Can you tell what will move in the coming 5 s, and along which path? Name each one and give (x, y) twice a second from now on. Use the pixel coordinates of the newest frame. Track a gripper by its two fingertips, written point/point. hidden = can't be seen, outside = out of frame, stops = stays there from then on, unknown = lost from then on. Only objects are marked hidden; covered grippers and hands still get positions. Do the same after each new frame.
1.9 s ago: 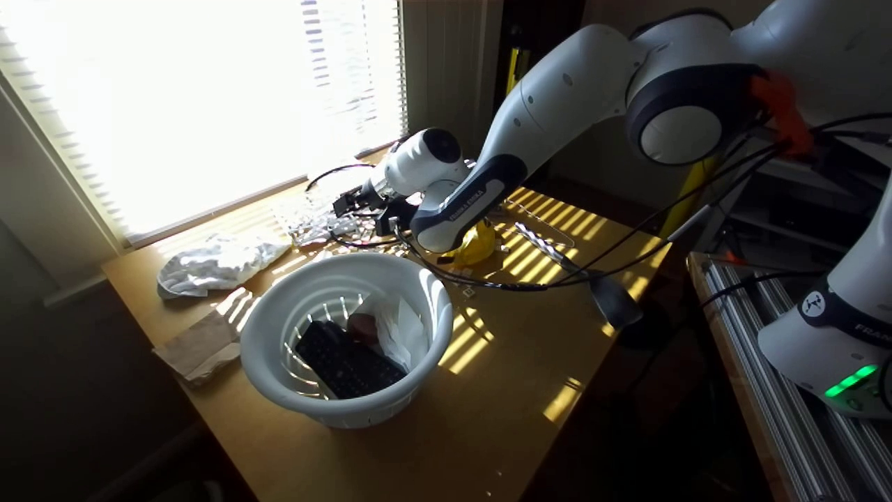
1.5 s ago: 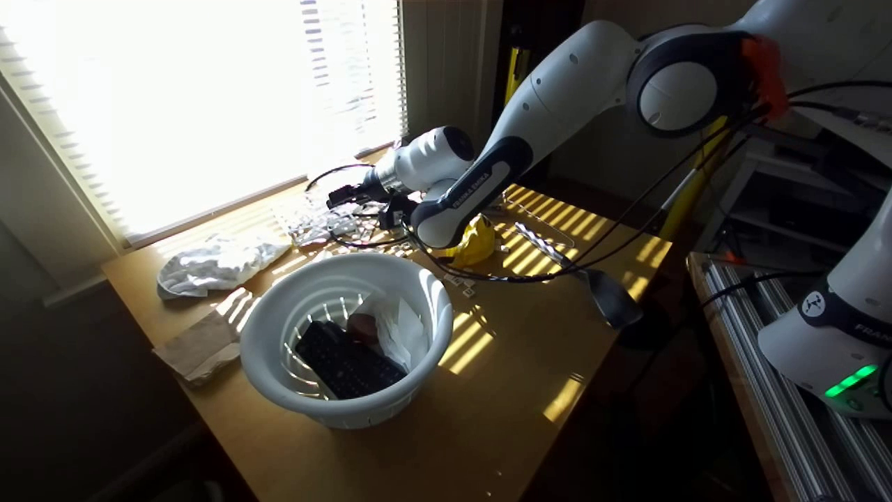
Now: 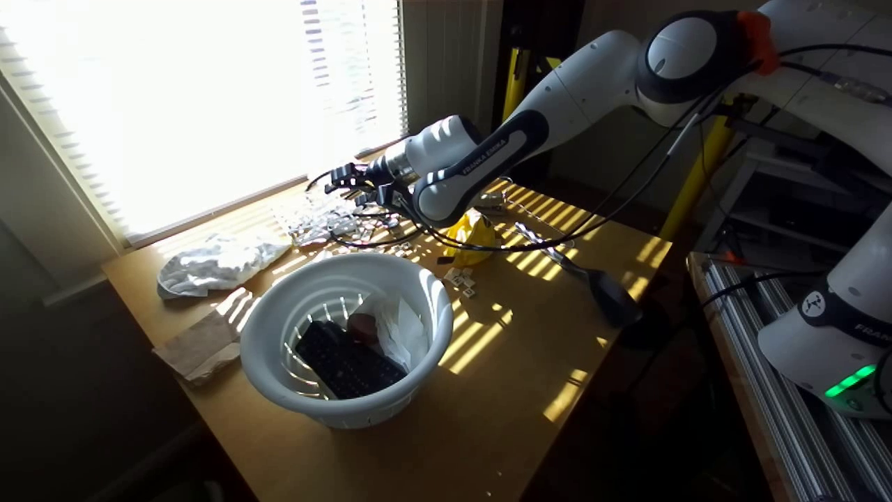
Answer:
clear drinking glass: (312, 223) (312, 223) (312, 223) (304, 224) (297, 222) (294, 215) (305, 203) (344, 176) (346, 182) (335, 186) (327, 191)
crumpled white bag: (219, 265) (219, 265) (219, 265) (209, 268) (200, 271) stops
gripper: (356, 203)/(328, 191) (367, 202)/(339, 187) (359, 210)/(329, 196) (349, 207)/(321, 195) (332, 206)/(321, 201) (313, 185)/(312, 185) (330, 177)/(329, 177) (352, 140)/(352, 140) (333, 154)/(332, 155) (323, 149)/(322, 150) (314, 152)/(313, 153)

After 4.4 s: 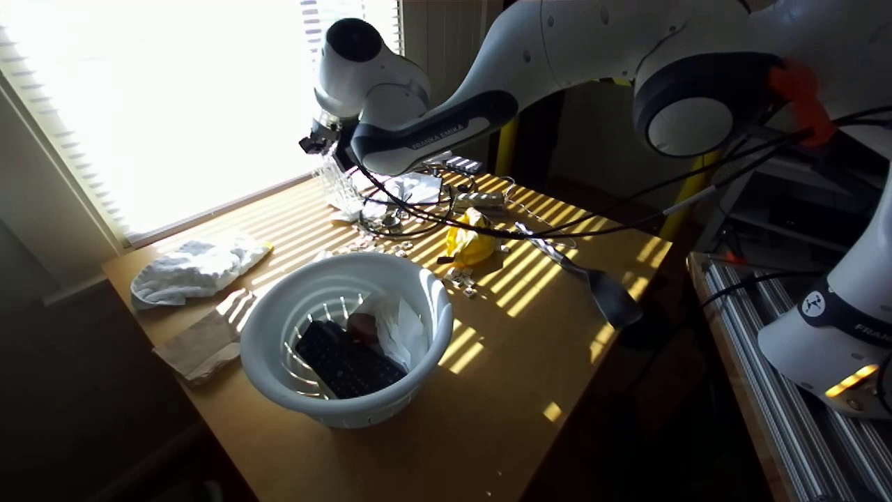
clear drinking glass: (337, 185) (328, 190) (320, 195) (311, 200) (304, 205) (295, 210) stops
gripper: (323, 149)/(323, 150) (318, 152)/(317, 153) (301, 147)/(300, 148) (293, 150)/(292, 151) (287, 162)/(286, 162) (275, 172)/(273, 173) (275, 177)/(274, 177) (282, 179)/(271, 184) (295, 172)/(263, 187) (296, 159)/(257, 177) (285, 108)/(263, 114)

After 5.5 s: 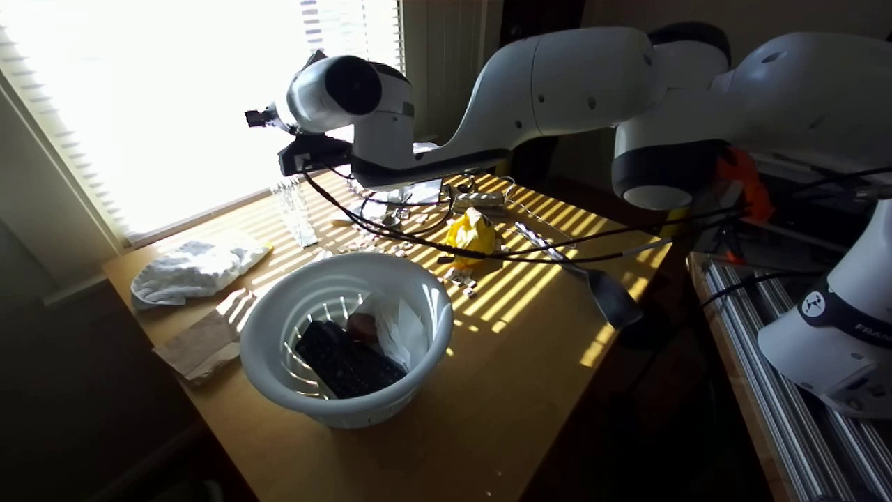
gripper: (271, 120)/(264, 121) (252, 105)/(251, 105) (247, 126)/(247, 126) (284, 115)/(283, 115) (298, 128)/(297, 128) (301, 134)/(300, 134) (297, 150)/(297, 150) (300, 163)/(300, 163) (300, 169)/(300, 169) (297, 170)/(297, 170) (296, 176)/(296, 176)

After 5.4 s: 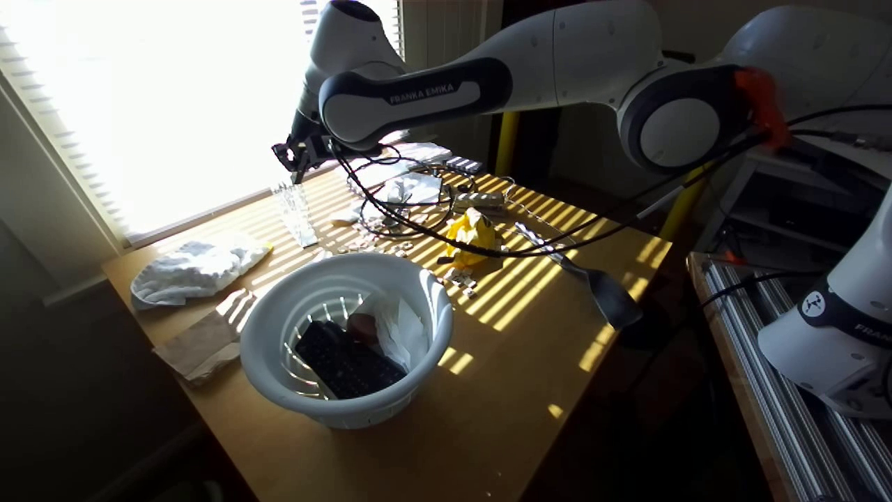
gripper: (297, 179)/(297, 179) (299, 181)/(299, 181) (311, 184)/(311, 185) (315, 178)/(314, 179) (302, 185)/(302, 185) (302, 182)/(301, 182) (301, 179)/(300, 180) (299, 173)/(299, 173) (303, 162)/(303, 162) (294, 161)/(293, 161) (292, 166)/(292, 166)

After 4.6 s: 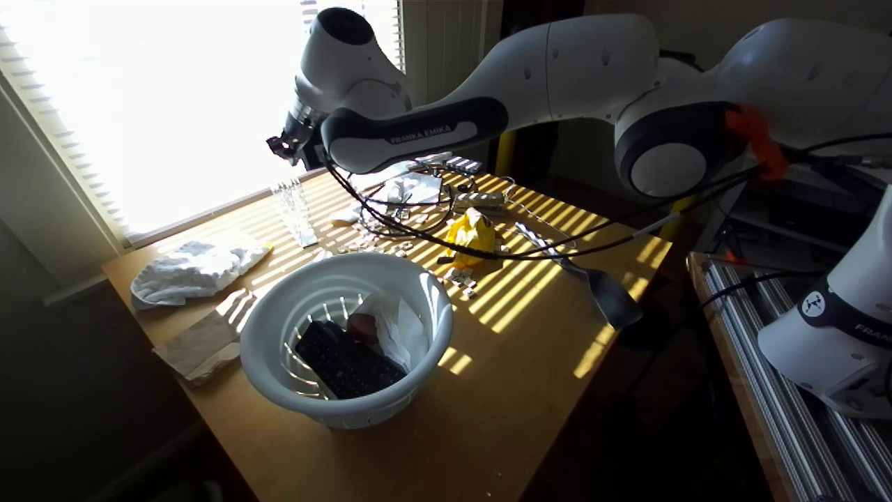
gripper: (293, 161)/(293, 161) (291, 166)/(291, 166) (289, 167)/(289, 167) (286, 172)/(286, 172) (285, 177)/(285, 177) (280, 176)/(279, 176) (281, 174)/(280, 174) (284, 175)/(283, 175) (287, 175)/(287, 175) (287, 175)/(287, 175) (292, 183)/(292, 183)

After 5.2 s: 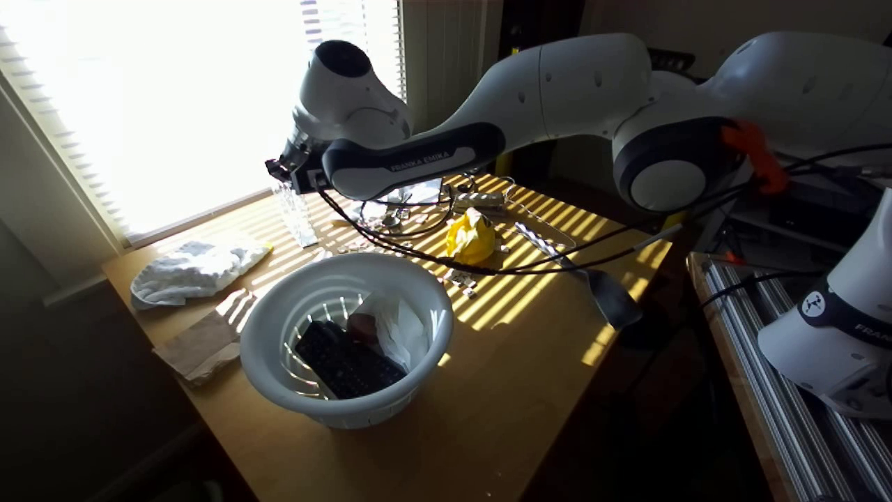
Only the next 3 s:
gripper: (293, 184)/(292, 184) (302, 182)/(284, 185) (316, 183)/(280, 189) (301, 184)/(284, 186) (292, 186)/(292, 186) (282, 182)/(281, 182) (256, 171)/(256, 171)

